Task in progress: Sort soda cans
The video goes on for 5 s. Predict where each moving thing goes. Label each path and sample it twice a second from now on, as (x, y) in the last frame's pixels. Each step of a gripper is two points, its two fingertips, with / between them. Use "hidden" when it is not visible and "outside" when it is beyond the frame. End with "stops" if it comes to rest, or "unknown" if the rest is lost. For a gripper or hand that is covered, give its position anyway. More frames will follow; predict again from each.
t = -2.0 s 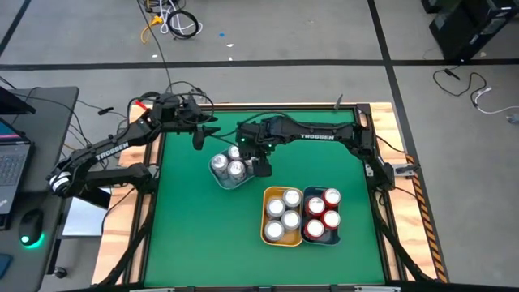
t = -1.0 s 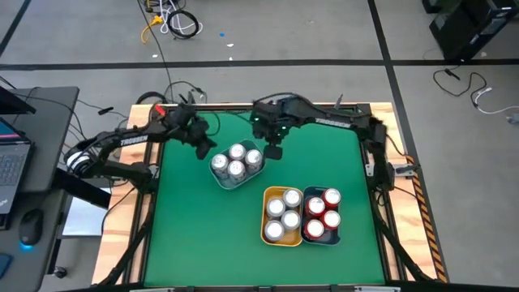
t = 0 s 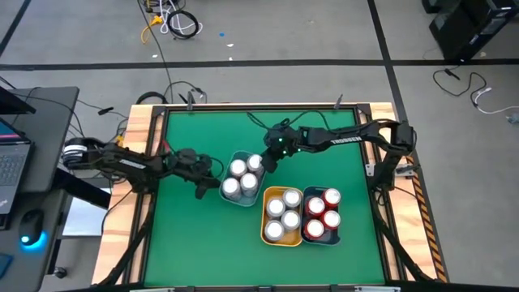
teal tray: (242, 178) (234, 195) (233, 200) (232, 201) (228, 203) (225, 204) stops
dark blue tray: (321, 216) (321, 216) (321, 216) (321, 216) (321, 216) (321, 216) (321, 216) (321, 216) (321, 216) (319, 215) (311, 213)
silver can: (231, 188) (223, 208) (221, 212) (220, 213) (218, 216) (216, 219) stops
silver can: (249, 184) (241, 202) (239, 206) (238, 208) (235, 208) (233, 209) stops
silver can: (238, 170) (230, 187) (228, 191) (227, 193) (222, 195) (217, 198) stops
silver can: (255, 165) (247, 181) (245, 186) (244, 187) (238, 187) (233, 188) stops
silver can: (292, 200) (292, 200) (292, 200) (292, 200) (292, 200) (292, 200) (292, 200) (292, 200) (292, 200) (289, 200) (281, 200)
red can: (330, 220) (330, 220) (330, 220) (330, 220) (330, 220) (330, 220) (330, 220) (330, 220) (330, 220) (327, 219) (320, 217)
red can: (315, 208) (315, 208) (315, 208) (315, 208) (315, 208) (315, 208) (315, 208) (315, 208) (315, 208) (312, 207) (304, 205)
red can: (331, 199) (331, 199) (331, 199) (331, 199) (331, 199) (331, 199) (331, 199) (331, 199) (331, 199) (328, 198) (318, 195)
robot's left gripper: (224, 186)/(224, 186) (214, 194)/(214, 194) (209, 178)/(209, 178) (217, 163)/(217, 163) (215, 160)/(215, 160) (218, 161)/(218, 161) (221, 168)/(221, 168) (214, 180)/(214, 180) (212, 174)/(212, 174) (212, 172)/(212, 172) (216, 175)/(216, 175)
robot's right gripper: (261, 158)/(261, 158) (250, 174)/(250, 174) (240, 175)/(240, 175) (263, 169)/(263, 169) (256, 186)/(256, 186) (245, 184)/(245, 184) (302, 154)/(302, 154) (354, 176)/(354, 176) (348, 201)/(348, 201) (334, 216)/(334, 216) (324, 209)/(324, 209)

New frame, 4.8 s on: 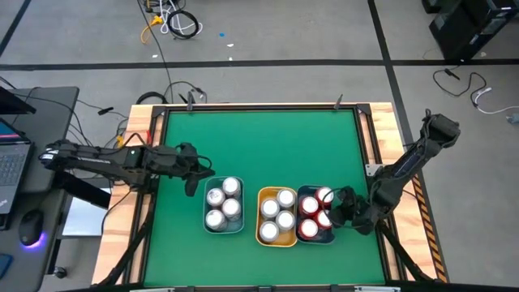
yellow tray: (277, 217) (268, 219) (267, 219) (267, 219) (265, 217) (263, 210) (263, 204) stops
dark blue tray: (315, 214) (305, 210) (304, 209) (303, 209) (303, 208) (301, 203) stops
silver can: (268, 232) (262, 235) (261, 235) (261, 235) (260, 233) (257, 225) (255, 219) stops
silver can: (285, 221) (276, 221) (275, 221) (274, 221) (274, 220) (271, 213) (270, 208) stops
silver can: (270, 209) (259, 213) (258, 213) (257, 213) (257, 212) (255, 203) (255, 198) stops
silver can: (285, 200) (273, 200) (271, 200) (271, 200) (270, 199) (270, 192) (269, 187) stops
red can: (307, 230) (300, 225) (298, 225) (298, 225) (298, 224) (295, 219) (294, 213) stops
red can: (324, 219) (314, 213) (312, 212) (311, 212) (311, 210) (309, 207) stops
red can: (308, 207) (297, 203) (295, 202) (294, 202) (294, 201) (293, 196) stops
red can: (324, 197) (311, 191) (308, 190) (308, 190) (307, 189) (307, 185) stops
robot's left gripper: (215, 173)/(215, 173) (217, 176)/(217, 176) (235, 218)/(235, 218) (259, 262)/(259, 262) (260, 248)/(260, 248) (258, 234)/(258, 234) (254, 231)/(254, 231) (253, 232)/(253, 232) (260, 222)/(260, 222) (250, 187)/(250, 187) (241, 166)/(241, 166)
robot's right gripper: (329, 213)/(329, 213) (318, 205)/(318, 205) (317, 204)/(317, 204) (316, 203)/(316, 203) (316, 202)/(316, 202) (314, 198)/(314, 198) (315, 198)/(315, 198) (322, 202)/(322, 202) (326, 194)/(326, 194) (325, 185)/(325, 185) (326, 178)/(326, 178)

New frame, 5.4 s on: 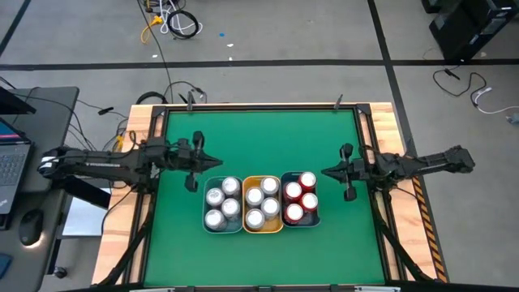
robot's left gripper: (223, 162)/(223, 162) (213, 158)/(213, 158) (203, 158)/(203, 158) (203, 156)/(203, 156) (203, 156)/(203, 156) (204, 159)/(204, 159) (204, 157)/(204, 157) (203, 152)/(203, 152) stops
robot's right gripper: (321, 172)/(321, 172) (320, 169)/(320, 169) (323, 157)/(323, 157) (319, 159)/(319, 159) (319, 162)/(319, 162) (318, 158)/(318, 158) (317, 163)/(317, 163) stops

